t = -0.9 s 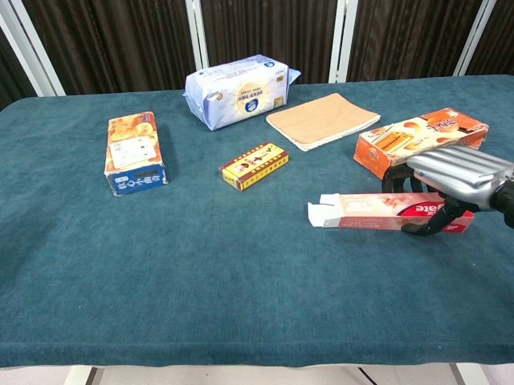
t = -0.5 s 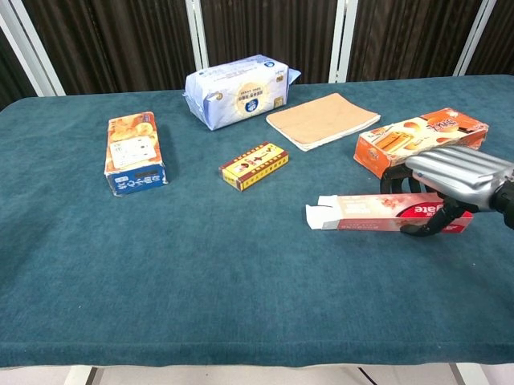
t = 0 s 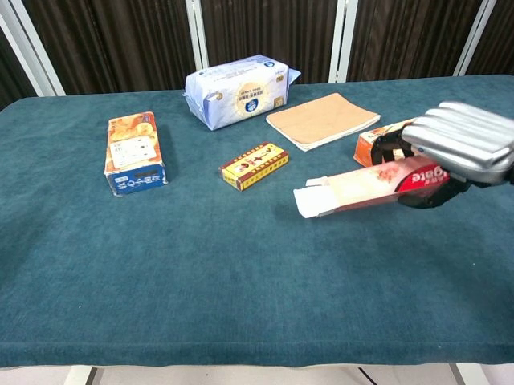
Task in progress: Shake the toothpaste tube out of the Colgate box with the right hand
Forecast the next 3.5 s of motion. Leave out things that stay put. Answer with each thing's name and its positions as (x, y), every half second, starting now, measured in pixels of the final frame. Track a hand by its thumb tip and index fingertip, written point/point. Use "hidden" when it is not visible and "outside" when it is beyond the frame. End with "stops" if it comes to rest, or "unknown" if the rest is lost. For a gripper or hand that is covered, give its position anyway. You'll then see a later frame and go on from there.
pink Colgate box: (380, 184) (391, 167) (407, 144) (414, 97) (417, 182) (408, 245) stops
pink toothpaste tube: hidden hidden (369, 180) (341, 178) (347, 190) (350, 197) stops
right robot hand: (400, 199)/(377, 164) (421, 170)/(381, 140) (434, 155)/(378, 134) (451, 102)/(413, 66) (447, 194)/(408, 155) (433, 260)/(398, 221) (444, 260)/(381, 188) outside

